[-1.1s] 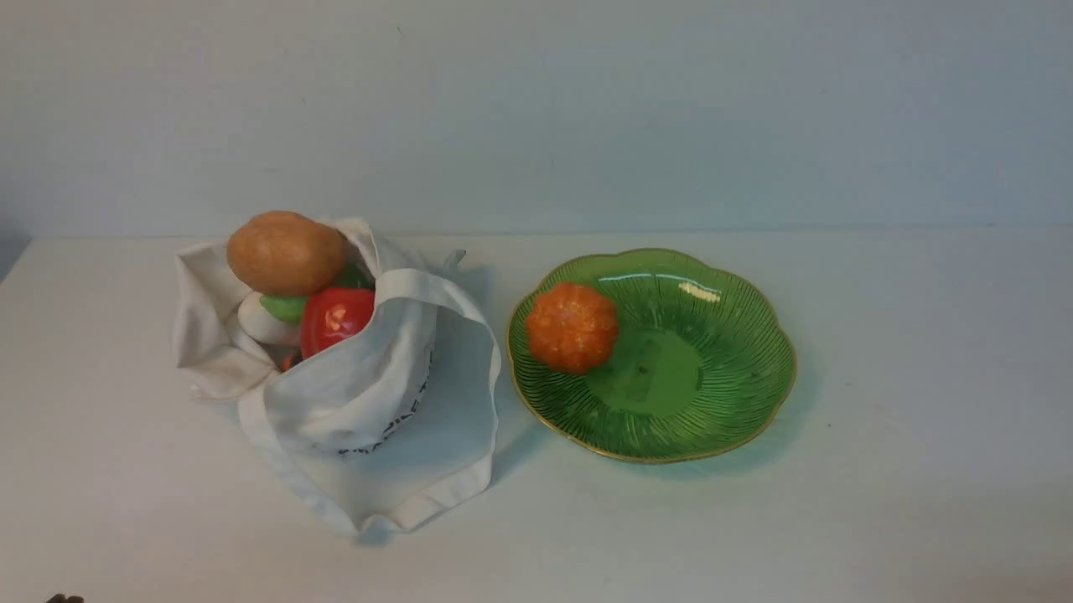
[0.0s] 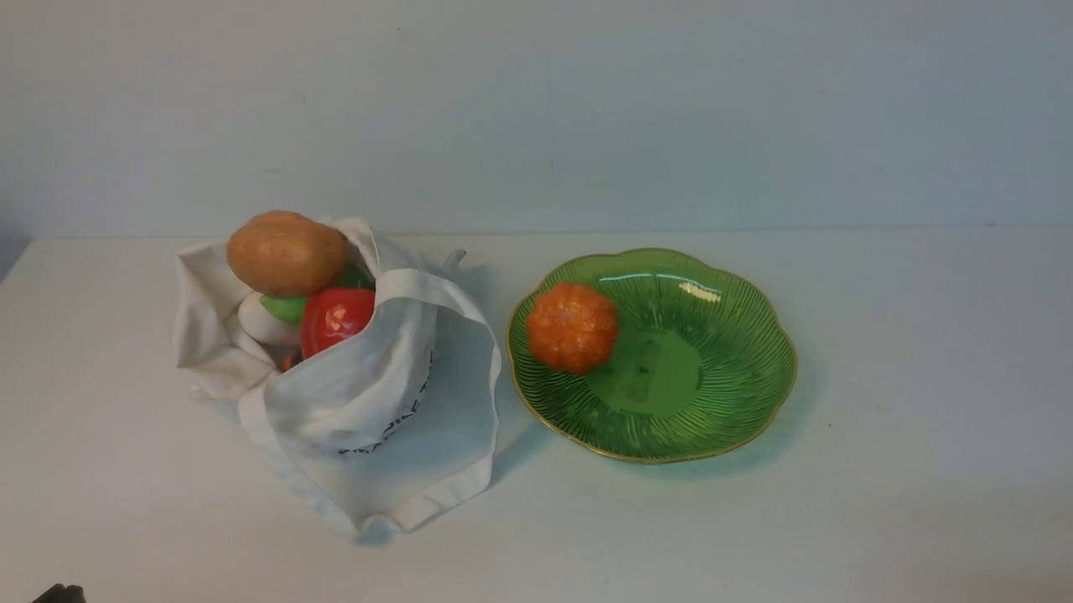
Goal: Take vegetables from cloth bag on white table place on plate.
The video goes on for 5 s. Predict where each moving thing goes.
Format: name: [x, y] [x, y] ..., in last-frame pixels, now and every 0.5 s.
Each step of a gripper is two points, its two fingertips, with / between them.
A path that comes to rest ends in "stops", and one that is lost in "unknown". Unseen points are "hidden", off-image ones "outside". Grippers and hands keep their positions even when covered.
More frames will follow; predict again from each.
brown potato: [287, 255] [287, 255] [287, 255] [287, 255] [287, 255] [282, 250] [272, 220] [492, 154] [671, 263] [675, 351] [680, 376]
robot's left gripper: outside outside outside [204, 231]/[204, 231] [257, 201]/[289, 245] [275, 208]/[297, 288] [270, 196]/[293, 263] [450, 52]/[507, 108] [662, 291]/[715, 333] [628, 310]/[688, 347] [608, 246]/[645, 273]

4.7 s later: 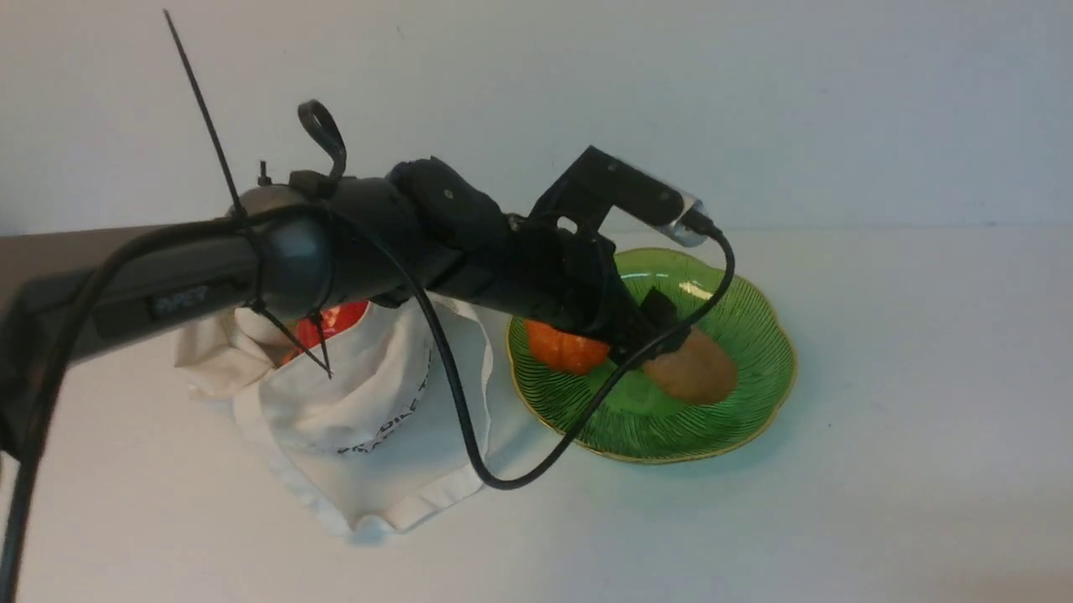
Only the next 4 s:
brown potato: [684, 360] [677, 389] [681, 398] stops
robot's left gripper: [620, 293]/[681, 336] [487, 143]/[488, 144] [106, 31]/[106, 31] outside outside outside stops

